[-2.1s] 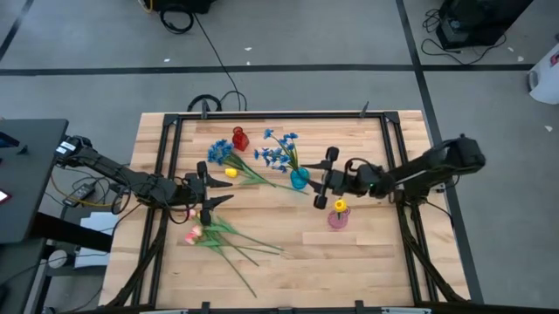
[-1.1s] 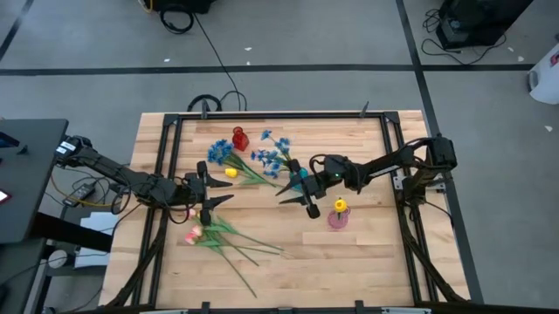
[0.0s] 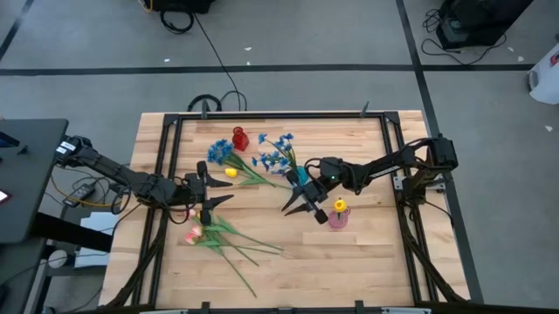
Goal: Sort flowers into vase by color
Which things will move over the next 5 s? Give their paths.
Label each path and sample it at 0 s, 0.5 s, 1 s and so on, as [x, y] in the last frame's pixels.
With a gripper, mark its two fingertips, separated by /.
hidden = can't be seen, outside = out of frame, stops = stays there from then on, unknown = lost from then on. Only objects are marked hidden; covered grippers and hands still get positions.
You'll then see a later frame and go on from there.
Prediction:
blue glass vase: [299, 176] [299, 176] [299, 175] [299, 173] [299, 169] [300, 165] [301, 159] [301, 154] stops
spreading blue flower sprig: [278, 156] [278, 156] [278, 157] [278, 156] [280, 153] [281, 150] [282, 147] stops
robot's right gripper: [285, 215]/[282, 211] [286, 212]/[284, 208] [291, 218]/[289, 214] [287, 223]/[285, 220] [290, 219]/[288, 215] [288, 205]/[286, 201] [286, 198]/[285, 194] [284, 194]/[285, 190] [287, 193]/[288, 188] stops

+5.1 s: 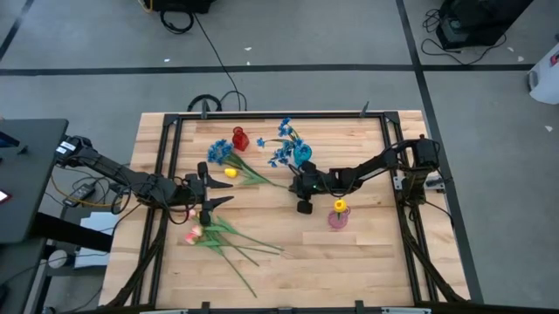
yellow tulip with green leaves: [257, 180] [261, 184] [261, 185] [256, 175] [261, 179] [271, 193] [273, 196] [273, 196] [273, 196] [272, 194] [272, 191]
robot's left gripper: [233, 186]/[234, 197] [233, 191]/[233, 202] [233, 197]/[231, 209] [232, 205]/[229, 216] [241, 181]/[242, 191] [248, 194]/[248, 205] [249, 196]/[249, 208] [249, 196]/[249, 207] [249, 195]/[249, 206] [249, 197]/[249, 208] [248, 201]/[248, 212]
robot's right gripper: [290, 191]/[291, 188] [293, 192]/[293, 192] [301, 184]/[301, 184] [303, 173]/[303, 173] [309, 162]/[309, 162] [307, 175]/[306, 172] [309, 179]/[309, 175] [294, 192]/[294, 187] [288, 199]/[288, 190] [287, 200]/[287, 192] [289, 198]/[289, 198]

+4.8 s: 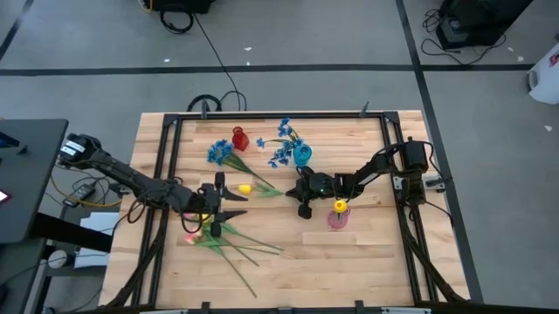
yellow tulip with green leaves: [272, 192] [272, 190] [271, 176] [292, 153] [281, 170] [280, 177] [279, 170] [280, 168] [283, 169] stops
robot's left gripper: [248, 201]/[248, 212] [248, 199]/[248, 210] [248, 199]/[248, 210] [252, 197]/[253, 208] [278, 172]/[280, 183] [291, 168]/[293, 181] [292, 163]/[293, 169] [294, 171]/[294, 173] [296, 168]/[296, 170] [294, 177]/[294, 178] [296, 174]/[296, 175]
robot's right gripper: [289, 197]/[289, 197] [289, 192]/[289, 191] [291, 178]/[291, 177] [310, 158]/[310, 157] [303, 172]/[303, 172] [296, 176]/[296, 175] [294, 174]/[293, 172] [296, 175]/[295, 165] [291, 177]/[290, 166] [295, 180]/[294, 171] [290, 184]/[288, 174]

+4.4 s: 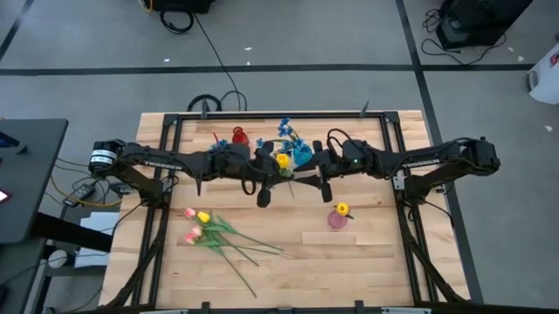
yellow tulip with green leaves: [286, 171] [286, 170] [286, 169] [296, 169] [329, 164] [352, 160] [367, 167] [365, 177] [363, 187] [356, 191] [348, 192]
robot's left gripper: [294, 177]/[294, 178] [296, 174]/[296, 176] [296, 174]/[296, 176] [296, 171]/[295, 184] [288, 188]/[287, 203] [284, 196]/[283, 210] [280, 198]/[280, 213] stops
robot's right gripper: [295, 181]/[293, 171] [291, 183]/[289, 174] [289, 179]/[288, 178] [293, 177]/[293, 177] [324, 174]/[324, 173] [344, 175]/[344, 174] [356, 182]/[355, 181] [355, 187]/[354, 186] [353, 197]/[353, 196] [354, 209]/[349, 200] [347, 209]/[341, 198]

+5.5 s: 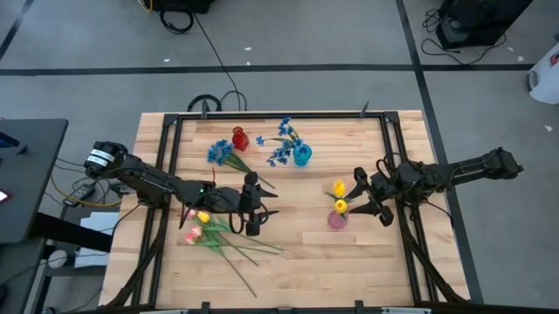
robot's left gripper: [278, 197]/[279, 211] [270, 201]/[270, 217] [254, 198]/[254, 214] [242, 198]/[244, 214] [241, 200]/[243, 216] [240, 202]/[241, 217] [239, 192]/[242, 206] [242, 184]/[246, 197] [249, 176]/[252, 188] [256, 168]/[258, 179] [253, 168]/[253, 176]
robot's right gripper: [350, 212]/[343, 201] [349, 168]/[349, 156] [331, 155]/[335, 146] [312, 167]/[314, 159] [302, 180]/[302, 172] [300, 183]/[300, 176] [302, 174]/[302, 167] [310, 167]/[310, 160] stops

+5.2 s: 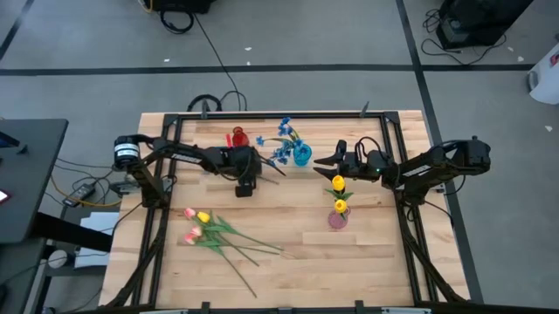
compact blue flower bunch: [233, 168] [230, 183] [238, 190] [248, 178] [250, 165] [260, 169] [264, 165] [273, 153] [270, 148] [268, 144] [266, 140]
robot's left gripper: [253, 171]/[253, 175] [255, 179]/[255, 179] [264, 188]/[264, 189] [267, 159]/[267, 160] [271, 147]/[271, 148] [281, 153]/[281, 154] [281, 153]/[281, 155] [276, 179]/[274, 188] [275, 166]/[273, 174] [287, 167]/[283, 175] [286, 162]/[281, 170]
robot's right gripper: [313, 168]/[314, 161] [313, 168]/[314, 161] [311, 164]/[311, 157] [310, 151]/[311, 144] [303, 148]/[303, 140] [283, 153]/[283, 144] [284, 149]/[284, 148] [289, 149]/[289, 148] [297, 159]/[298, 157] [284, 171]/[285, 169] [284, 186]/[285, 184]

